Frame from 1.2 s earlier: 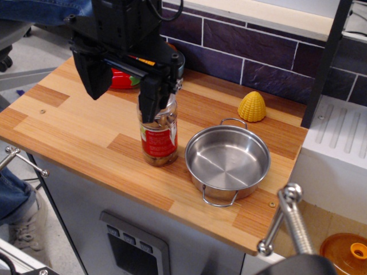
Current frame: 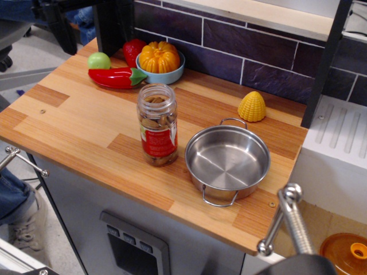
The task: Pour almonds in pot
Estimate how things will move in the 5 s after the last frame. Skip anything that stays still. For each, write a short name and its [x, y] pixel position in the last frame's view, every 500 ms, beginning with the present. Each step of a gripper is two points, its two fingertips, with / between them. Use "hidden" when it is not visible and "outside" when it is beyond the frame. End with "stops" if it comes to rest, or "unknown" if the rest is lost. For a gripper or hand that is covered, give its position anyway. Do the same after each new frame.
almond jar with red label: [158, 126] [158, 126] [158, 126] [158, 126] [159, 127] [159, 129] [163, 131] [169, 107] [190, 84] [221, 88] hidden
black robot gripper: [72, 53]/[125, 39] [88, 70]/[137, 55] [104, 87]/[149, 71] [120, 104]/[162, 87] [128, 116]/[171, 99] [135, 126]/[179, 110] [141, 130]/[185, 115] [148, 111]/[190, 94] [170, 99]/[217, 81] [200, 100]/[246, 86] [197, 102]/[244, 92]

